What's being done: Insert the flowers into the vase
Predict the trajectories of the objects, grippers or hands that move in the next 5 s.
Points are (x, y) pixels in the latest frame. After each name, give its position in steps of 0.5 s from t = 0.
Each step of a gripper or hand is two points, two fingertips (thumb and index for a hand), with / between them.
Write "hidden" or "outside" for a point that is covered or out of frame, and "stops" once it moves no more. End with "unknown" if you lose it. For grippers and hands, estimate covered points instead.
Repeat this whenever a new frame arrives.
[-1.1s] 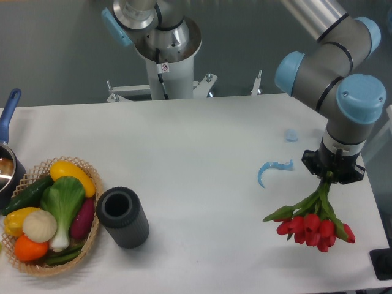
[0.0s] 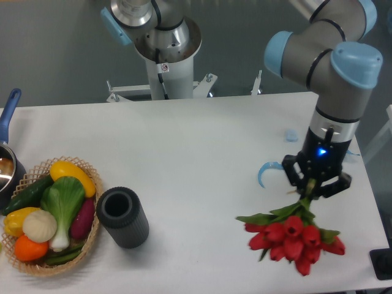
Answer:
red tulip bouquet: (293, 234) (239, 229) (184, 203) (134, 171) (102, 159) (76, 147) (69, 141) (64, 133) (62, 133) (71, 142) (90, 148)
gripper: (306, 204)/(304, 204) (242, 223)/(240, 222) (193, 212)/(192, 211) (153, 202)/(151, 199) (109, 195)/(106, 191) (92, 190)/(90, 185) (88, 183)/(85, 177) (83, 176)/(80, 169) (79, 175)/(75, 166) (86, 185)/(82, 177) (100, 194)/(96, 184)

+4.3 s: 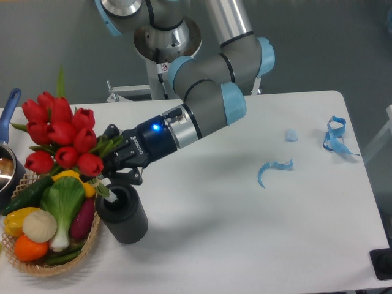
red tulip bouquet: (65, 140) (83, 146) (102, 153) (122, 159) (132, 162) (121, 172) (105, 171) (110, 169) (115, 136) (119, 110) (119, 110)
dark gray ribbed vase: (121, 213) (121, 213) (121, 213) (121, 213) (121, 213) (121, 213) (121, 213) (121, 213) (127, 183) (132, 160) (132, 160)
human hand: outside outside outside outside outside outside outside (108, 241)/(146, 227) (118, 216)/(149, 199) (127, 197)/(152, 176) outside
gripper: (82, 180)/(78, 171) (96, 194)/(92, 185) (106, 197)/(101, 187) (110, 199)/(105, 188) (122, 200)/(116, 188) (134, 208)/(116, 177) (137, 208)/(118, 176) (163, 205)/(141, 175) (206, 193)/(178, 166) (304, 172)/(266, 155) (320, 182)/(284, 169)

